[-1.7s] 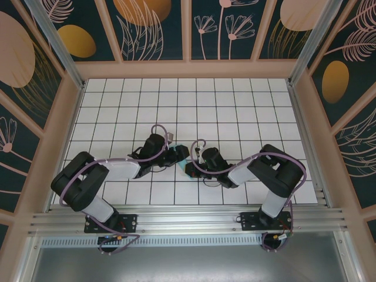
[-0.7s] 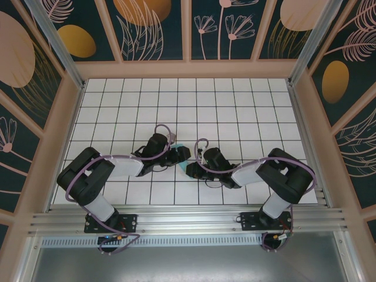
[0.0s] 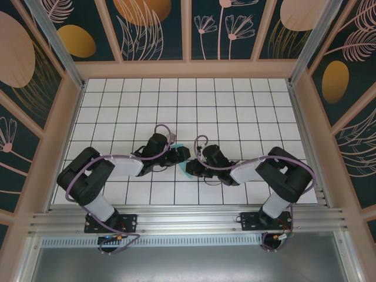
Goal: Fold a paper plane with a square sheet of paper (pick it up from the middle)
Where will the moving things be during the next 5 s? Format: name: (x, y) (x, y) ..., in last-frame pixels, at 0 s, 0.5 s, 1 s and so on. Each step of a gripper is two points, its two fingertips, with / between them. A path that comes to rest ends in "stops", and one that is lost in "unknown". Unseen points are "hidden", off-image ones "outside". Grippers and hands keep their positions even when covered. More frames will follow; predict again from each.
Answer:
robot's left gripper: (182, 158)/(190, 155) (182, 158)/(191, 154) (180, 150)/(189, 146) (181, 157)/(189, 153) stops
robot's right gripper: (185, 168)/(187, 168) (186, 172)/(187, 172) (186, 172)/(186, 172) (185, 172)/(186, 172) (185, 172)/(185, 172) (184, 173)/(186, 173) (186, 176)/(188, 176) (184, 171)/(186, 172) stops

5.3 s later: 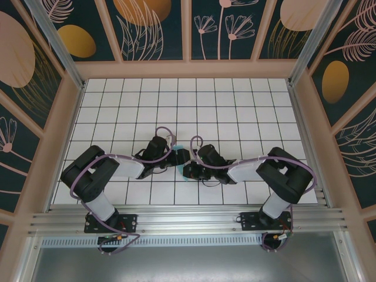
robot's right gripper: (183, 173)/(185, 173) (182, 170)/(183, 171) (181, 172)/(183, 172) (182, 170)/(183, 171) (182, 173)/(182, 173) (181, 174)/(182, 174) (182, 173)/(184, 174) (179, 171)/(180, 171) (180, 174)/(180, 175) (178, 176)/(179, 176) (178, 177)/(178, 177)

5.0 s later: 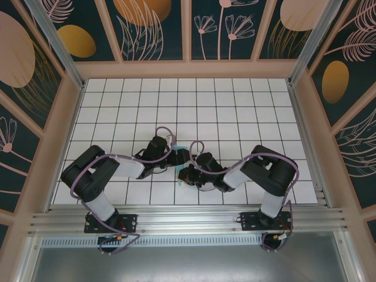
robot's right gripper: (178, 177)/(178, 177) (177, 178)/(178, 178) (178, 179)/(179, 180) (177, 181)/(177, 181) (180, 181)/(181, 181) (181, 175)/(181, 175) (185, 176)/(185, 176) (180, 171)/(180, 172) (179, 177)/(179, 178) (182, 184)/(182, 185) (180, 183)/(181, 183)

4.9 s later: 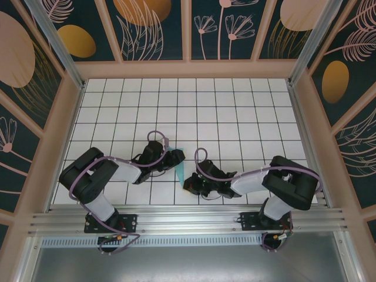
robot's right gripper: (184, 187)/(184, 187) (180, 173)/(180, 173) (181, 173)/(182, 174) (178, 175)/(179, 176) (182, 183)/(183, 184) (175, 174)/(176, 175) (180, 178)/(181, 178) (182, 180)/(182, 180) (175, 172)/(175, 172) (177, 177)/(177, 177) (177, 177)/(177, 177)

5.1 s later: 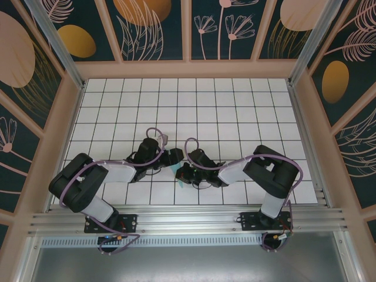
robot's left gripper: (175, 157)/(184, 154) (174, 159)/(182, 157) (174, 157)/(181, 155) (175, 156)/(182, 153) (174, 153)/(182, 149) (170, 146)/(178, 142) (164, 138)/(174, 135) (168, 150)/(173, 149) (171, 156)/(176, 154) stops
robot's right gripper: (177, 177)/(177, 177) (177, 177)/(177, 177) (177, 177)/(177, 178) (178, 177)/(178, 177) (178, 177)/(179, 177) (179, 177)/(179, 177) (179, 178)/(179, 178) (177, 178)/(178, 178) (178, 178)/(178, 178) (174, 169)/(174, 169) (180, 176)/(180, 177)

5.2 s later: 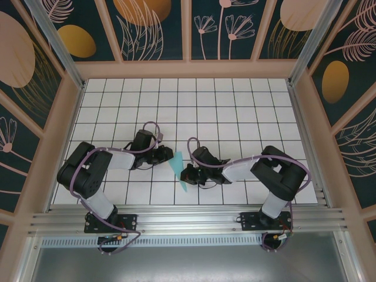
robot's left gripper: (171, 157)/(174, 156) (170, 156)/(175, 154) (173, 153)/(178, 151) (177, 165)/(180, 163) (176, 164)/(180, 163) (176, 164)/(180, 163) (176, 164)/(180, 162) (159, 151)/(169, 147) (161, 158)/(175, 156) (160, 159)/(166, 159) (160, 161)/(161, 161)
robot's right gripper: (181, 179)/(182, 179) (179, 183)/(179, 184) (179, 182)/(180, 182) (179, 182)/(180, 182) (178, 182)/(179, 182) (179, 192)/(180, 192) (185, 189)/(186, 190) (193, 170)/(198, 172) (189, 165)/(195, 168) (182, 165)/(188, 167) (173, 166)/(179, 168)

